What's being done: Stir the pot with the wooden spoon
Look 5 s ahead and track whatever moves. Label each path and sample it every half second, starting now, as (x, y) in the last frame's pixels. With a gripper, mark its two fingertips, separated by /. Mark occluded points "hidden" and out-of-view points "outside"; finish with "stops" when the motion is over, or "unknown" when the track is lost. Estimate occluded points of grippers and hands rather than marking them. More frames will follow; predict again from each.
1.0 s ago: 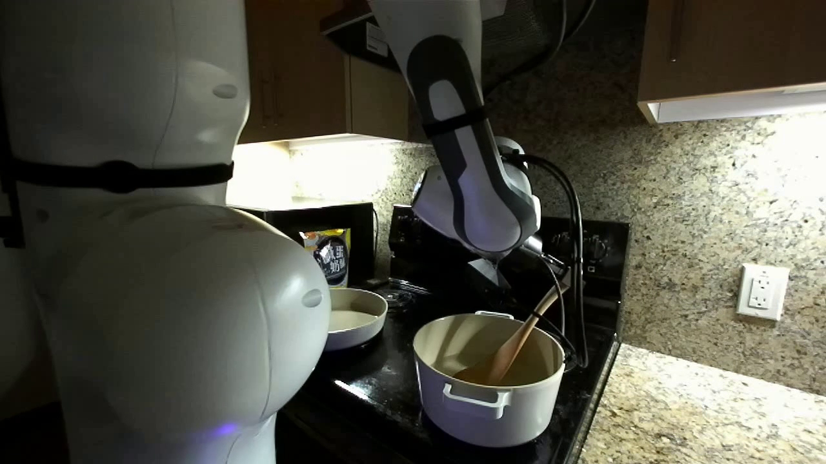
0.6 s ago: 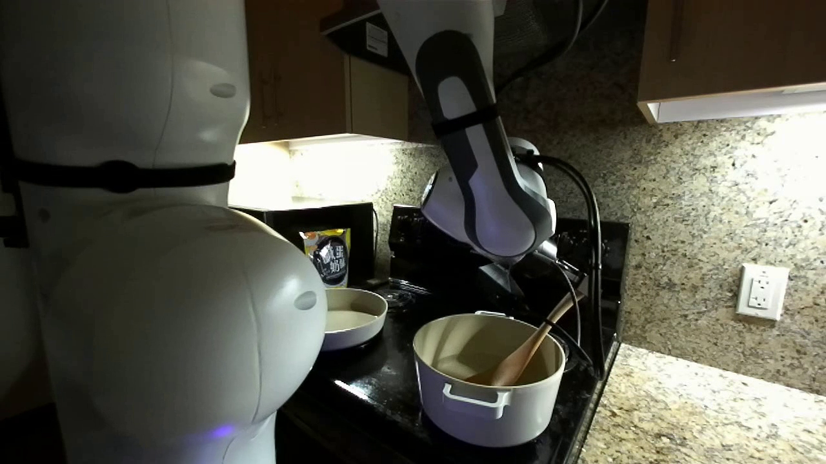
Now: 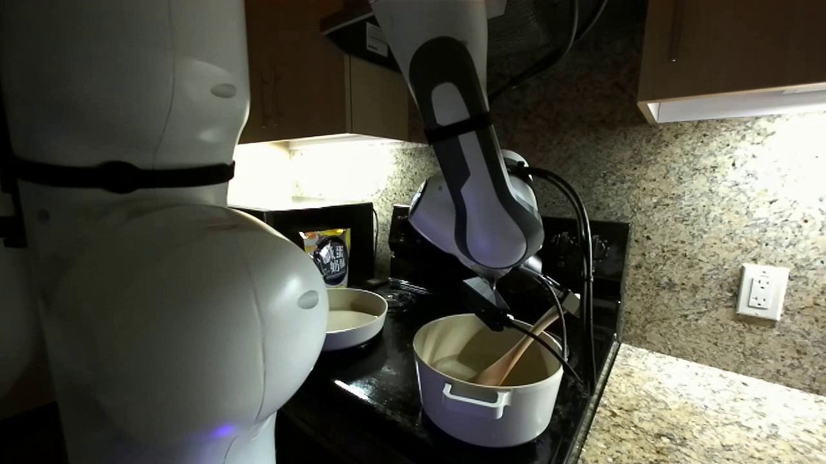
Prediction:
wooden spoon: (514, 353) (498, 349) (503, 339) (523, 349) (538, 354) (523, 349) (514, 336) (520, 337) (528, 347) (518, 347) (511, 351)
gripper: (581, 311)/(572, 306) (563, 302)/(554, 298) (566, 291)/(558, 287) (591, 294)/(582, 289) (611, 300)/(601, 295) (589, 299)/(580, 294) (576, 287)/(568, 283) (584, 286)/(576, 281) (603, 295)/(594, 289) (587, 304)/(578, 299) (581, 310)/(573, 305)

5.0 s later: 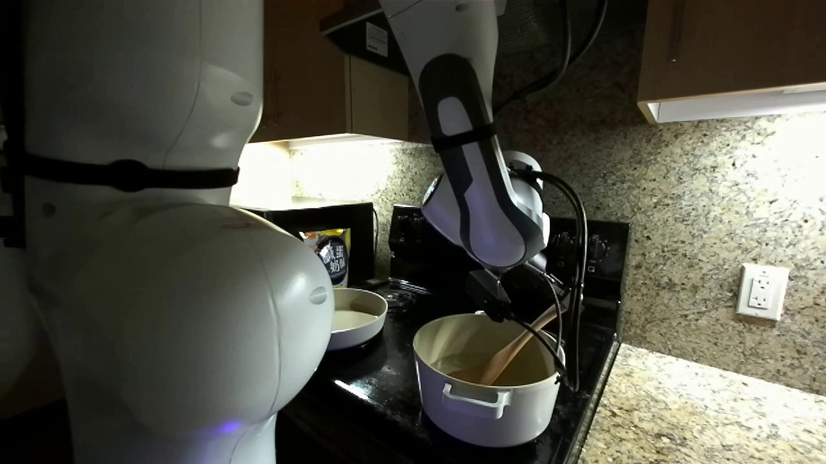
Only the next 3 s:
gripper: (581, 310)/(573, 305) (588, 314)/(576, 306) (596, 316)/(570, 299) (598, 325)/(565, 305) (639, 302)/(595, 273) (603, 344)/(569, 298) (608, 366)/(590, 308)

